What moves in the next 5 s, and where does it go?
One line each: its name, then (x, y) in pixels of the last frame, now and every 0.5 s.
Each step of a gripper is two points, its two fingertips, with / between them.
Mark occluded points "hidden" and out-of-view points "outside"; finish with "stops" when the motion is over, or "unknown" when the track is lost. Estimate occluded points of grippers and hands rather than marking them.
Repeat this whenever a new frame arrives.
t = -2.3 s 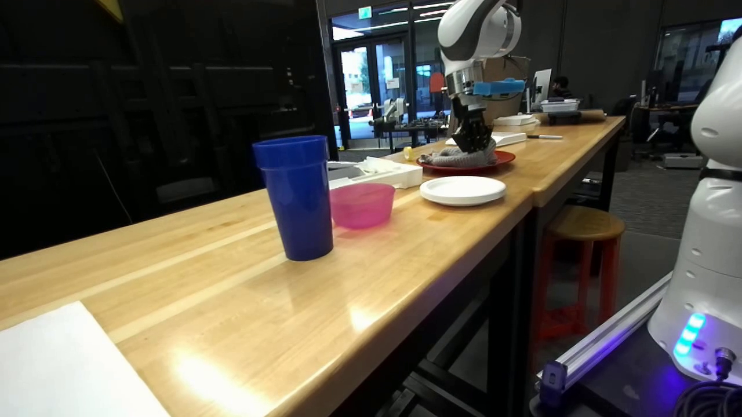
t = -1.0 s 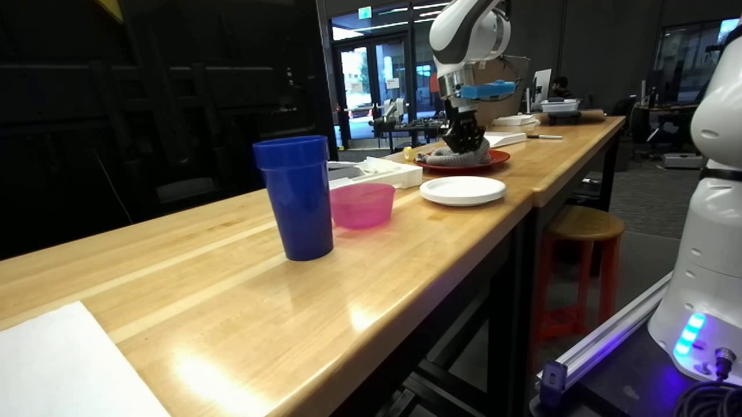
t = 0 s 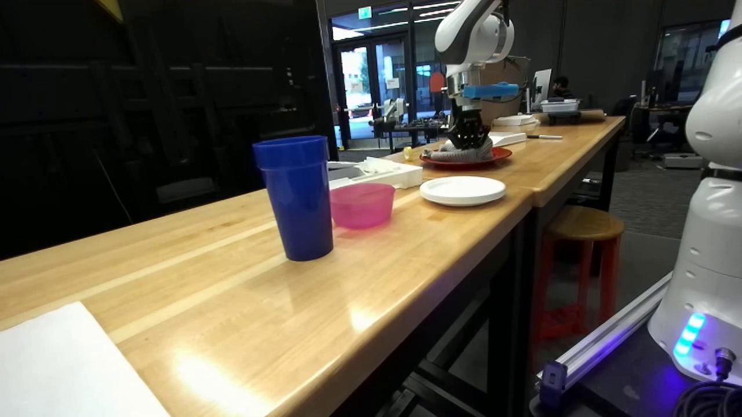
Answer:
gripper: (473, 165)/(471, 165) (469, 167)/(467, 168) (465, 169)/(464, 169) (465, 168)/(464, 168) (464, 167)/(462, 167) (465, 158)/(463, 159) (467, 138)/(465, 138) (477, 141)/(465, 143) (493, 149)/(469, 155) (492, 158)/(475, 163) (483, 162)/(480, 162)

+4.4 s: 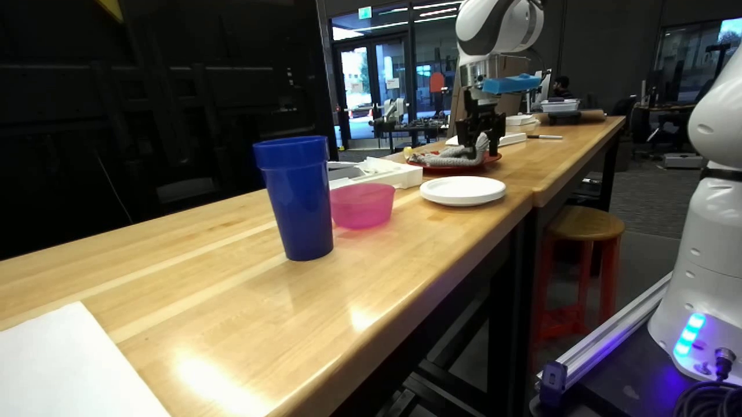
grey cloth: (457, 153) (458, 153) (460, 153) (470, 152) (472, 151) (462, 152) (444, 155) stops
gripper: (494, 156)/(473, 162) (485, 161)/(479, 163) (483, 159)/(481, 160) (502, 148)/(501, 149) (499, 142)/(498, 143) (482, 145)/(480, 146) (463, 159)/(462, 160) (459, 164)/(458, 165) (467, 161)/(467, 162) (464, 161)/(465, 162) (467, 155)/(469, 156)

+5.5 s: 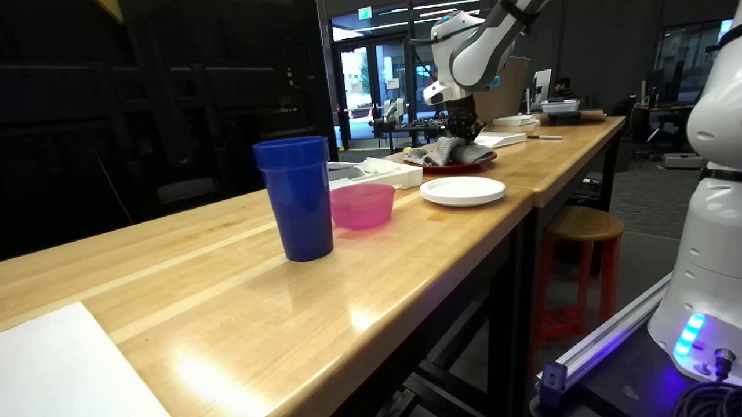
grey cloth: (452, 153) (454, 152) (451, 153) (440, 156) (423, 158) (417, 159) (410, 160) stops
red plate: (450, 161) (450, 161) (449, 161) (445, 162) (435, 164) (431, 165) (427, 166) stops
gripper: (468, 149)/(469, 149) (472, 149)/(473, 149) (476, 153)/(478, 154) (466, 163)/(466, 163) (445, 173)/(445, 173) (421, 176)/(420, 175) (408, 175)/(406, 174) (405, 174)/(404, 174) (404, 174)/(402, 173) (402, 175)/(400, 174) (413, 174)/(410, 174)

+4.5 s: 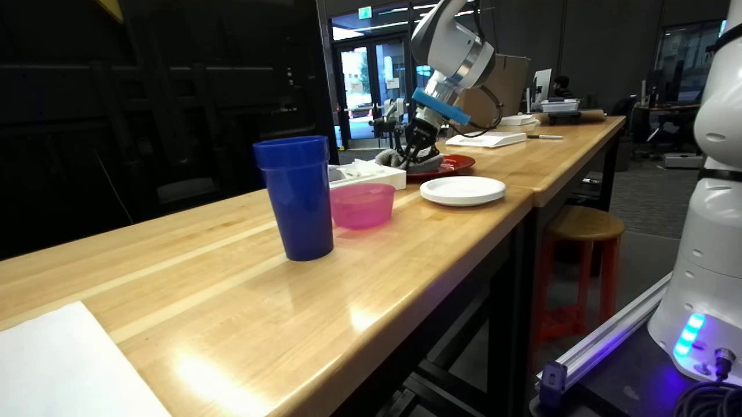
grey cloth: (409, 160) (411, 160) (412, 161) (414, 160) (419, 158) (419, 159) (418, 160) (422, 160) stops
gripper: (401, 175)/(399, 173) (412, 175)/(410, 174) (412, 174)/(410, 174) (407, 172)/(405, 172) (412, 165)/(411, 164) (411, 169)/(410, 169) (407, 170)/(406, 169) (419, 175)/(414, 174) (426, 172)/(425, 172) (410, 171)/(409, 171) (397, 171)/(397, 170)

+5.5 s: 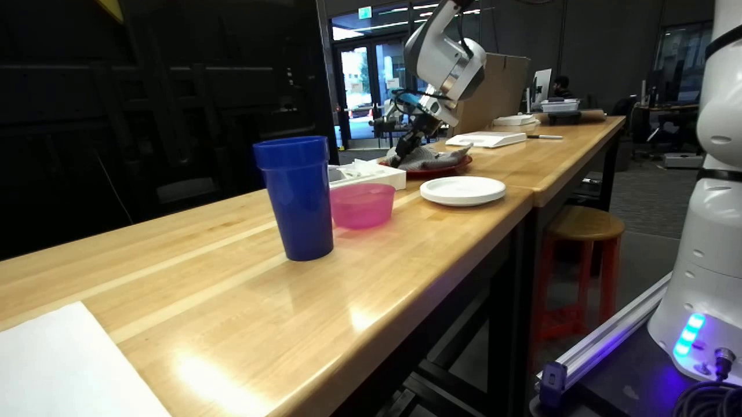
grey cloth: (428, 159) (431, 158) (438, 157) (446, 156) (445, 152) (441, 139) (449, 127) (467, 125) (485, 134) (499, 141) (505, 145)
red plate: (423, 166) (424, 166) (433, 165) (445, 164) stops
gripper: (393, 167)/(394, 167) (397, 166)/(398, 166) (406, 170)/(406, 170) (426, 166)/(426, 166) (426, 159)/(426, 159) (429, 128)/(429, 128) (448, 103)/(448, 103) (470, 101)/(470, 100) (484, 109)/(484, 108) (491, 133)/(491, 133) (490, 137)/(494, 136)

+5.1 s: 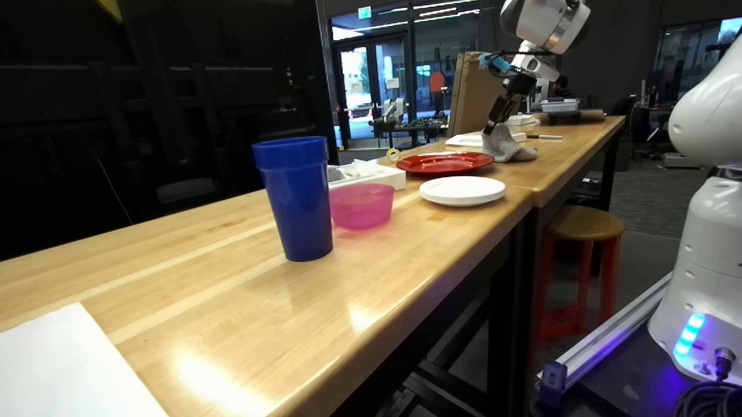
gripper: (487, 135)/(492, 134) (473, 123)/(478, 123) (466, 115)/(464, 120) (467, 127)/(465, 134) (459, 150)/(462, 154) (453, 157)/(457, 161) (450, 159)/(455, 163) (449, 156)/(454, 160) (449, 159)/(454, 164) (448, 154)/(451, 158) (453, 130)/(453, 133)

